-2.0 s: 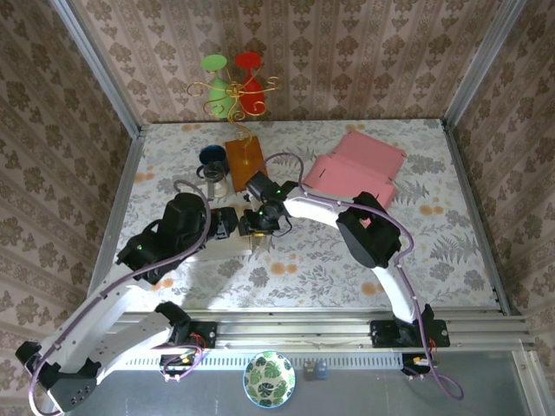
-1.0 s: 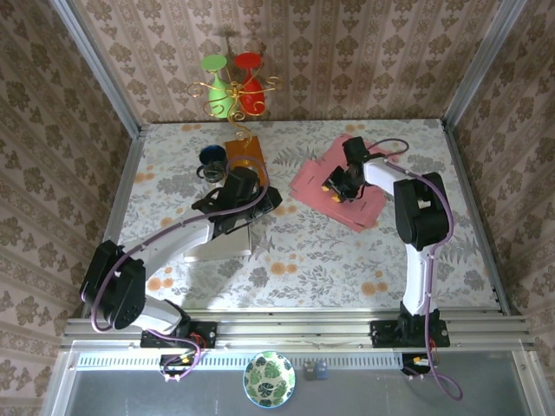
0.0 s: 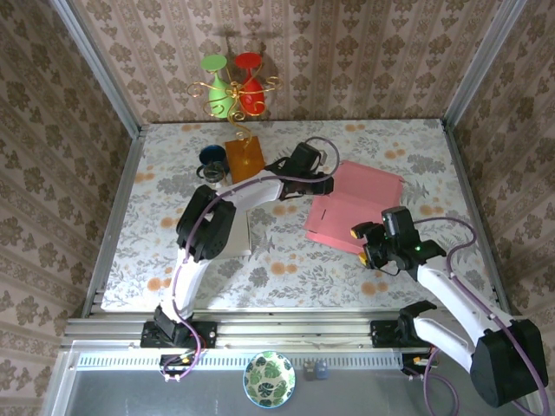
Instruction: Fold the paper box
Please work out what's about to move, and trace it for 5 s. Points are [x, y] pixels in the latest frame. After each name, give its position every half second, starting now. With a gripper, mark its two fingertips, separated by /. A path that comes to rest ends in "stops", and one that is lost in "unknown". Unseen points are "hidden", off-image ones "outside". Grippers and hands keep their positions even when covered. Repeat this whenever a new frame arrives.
pink paper box: [356, 209] [351, 211] [339, 208] [339, 208] [339, 207] [339, 207] [339, 207] [339, 207] [340, 203] [344, 193] [365, 172]
robot's left gripper: [322, 186]/[330, 186] [318, 200]/[326, 202] [304, 215]/[312, 215] [302, 203]/[311, 202] [294, 186]/[303, 184] [296, 204]/[305, 202] [294, 197]/[303, 195] [296, 203]/[305, 201] [296, 208]/[305, 206] [295, 207]/[304, 206] [295, 165]/[308, 166]
robot's right gripper: [353, 234]/[360, 253] [358, 240]/[362, 260] [366, 213]/[371, 229] [369, 180]/[376, 195] [369, 226]/[377, 240] [366, 228]/[374, 242] [364, 225]/[372, 239] [364, 223]/[370, 235] [367, 216]/[371, 227] [367, 218]/[367, 218] [380, 173]/[380, 174]

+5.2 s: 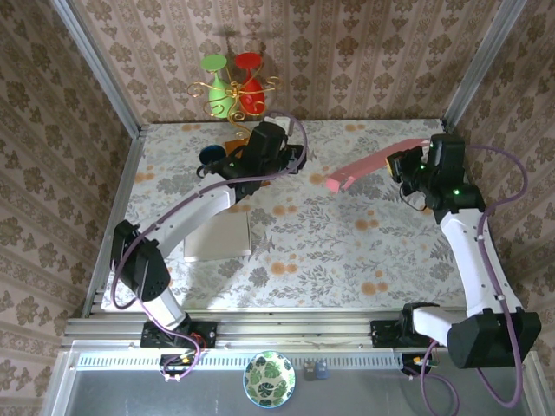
pink paper box: [377, 162] [369, 180] [361, 197] [354, 212] [354, 214] [353, 217] [349, 216] [336, 205] stops
robot's left gripper: [288, 151]/[301, 152] [275, 146]/[288, 147] [288, 161]/[300, 161] [307, 175]/[318, 173] [312, 180]/[323, 174] [318, 185]/[328, 180] [288, 176]/[300, 171] [257, 194]/[267, 191] [257, 200]/[265, 199] [277, 215]/[283, 217] [286, 221]/[292, 224]
robot's right gripper: [388, 159]/[388, 160] [378, 154]/[379, 155] [356, 164]/[356, 165] [350, 167]/[350, 167] [349, 169]/[349, 170] [350, 171]/[350, 172] [345, 173]/[345, 174] [328, 169]/[328, 170] [326, 178]/[326, 178] stops

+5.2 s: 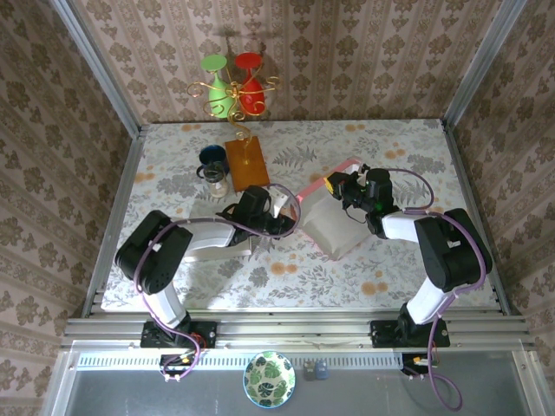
robot's left gripper: [289, 220]/[295, 224] [294, 219]/[298, 222] [296, 217]/[301, 221] [294, 210]/[301, 214] [295, 210]/[301, 213] [295, 206]/[301, 209] [294, 203]/[301, 206] [296, 199]/[298, 200] [297, 196]/[298, 196] [295, 195]/[295, 196] [288, 190]/[289, 190]
robot's right gripper: [325, 177]/[325, 178] [325, 176]/[325, 176] [325, 175]/[325, 175] [325, 176]/[325, 176] [323, 178]/[323, 179] [324, 178]/[324, 178] [326, 177]/[326, 178] [327, 177]/[327, 177] [328, 175]/[328, 176] [329, 173]/[331, 185] [373, 150]/[380, 165]

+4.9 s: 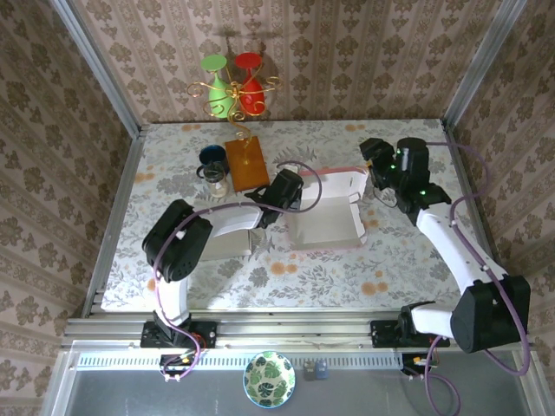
pink paper box: [326, 209] [327, 192] [327, 187] stops
robot's left gripper: [289, 192]/[290, 192] [290, 182]/[290, 182] [293, 178]/[293, 178] [295, 181]/[295, 181] stops
robot's right gripper: [363, 146]/[369, 162] [380, 161]/[385, 167] [366, 161]/[371, 165] [369, 148]/[376, 150] [367, 149]/[374, 150] [358, 154]/[365, 155] [357, 156]/[363, 156] [352, 160]/[358, 160] [350, 162]/[358, 160] [348, 163]/[358, 161] [345, 165]/[357, 162]

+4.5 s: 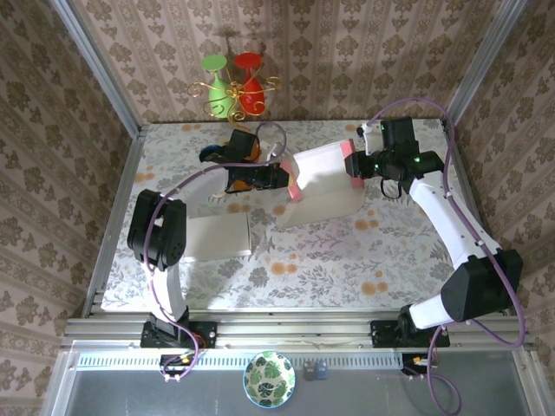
pink paper box: [324, 183] [325, 183] [327, 185] [331, 186] [335, 187] [333, 192] [327, 210] [324, 210] [320, 213] [316, 218] [312, 222]
robot's left gripper: [292, 183]/[292, 183] [291, 183]/[292, 183] [292, 183]/[292, 183] [293, 185]/[293, 185] [299, 185]/[299, 185] [299, 188]/[299, 188] [298, 205]/[298, 205] [296, 207]/[299, 207] [293, 205]/[296, 205] [291, 209]/[293, 209] [287, 210]/[287, 210]
robot's right gripper: [348, 163]/[358, 161] [345, 165]/[357, 162] [347, 165]/[357, 163] [360, 164]/[360, 164] [367, 167]/[368, 167] [366, 174]/[367, 173] [364, 193]/[365, 193] [361, 197]/[361, 197] [355, 196]/[356, 196] [356, 201]/[356, 201] [351, 200]/[352, 200]

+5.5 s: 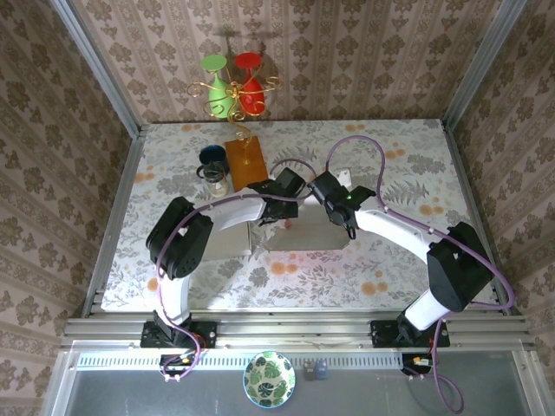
pink paper box: [310, 224] [311, 225] [311, 225] [322, 221] [334, 217] [345, 211] [352, 208] [346, 218] stops
robot's left gripper: [284, 209]/[285, 209] [282, 213]/[282, 213] [276, 210]/[286, 210] [280, 204]/[289, 203] [279, 195]/[295, 194] [263, 186]/[277, 184] [278, 216]/[289, 214] [292, 212]/[303, 210] [297, 203]/[307, 201] [287, 193]/[296, 193] [277, 192]/[287, 195]
robot's right gripper: [349, 201]/[350, 201] [347, 202]/[348, 202] [348, 203]/[349, 202] [348, 203]/[349, 203] [355, 205]/[355, 205] [380, 219]/[380, 219] [370, 236]/[370, 236] [353, 237]/[358, 247] [348, 193]/[359, 203] [319, 193]/[333, 196] [315, 197]/[326, 198]

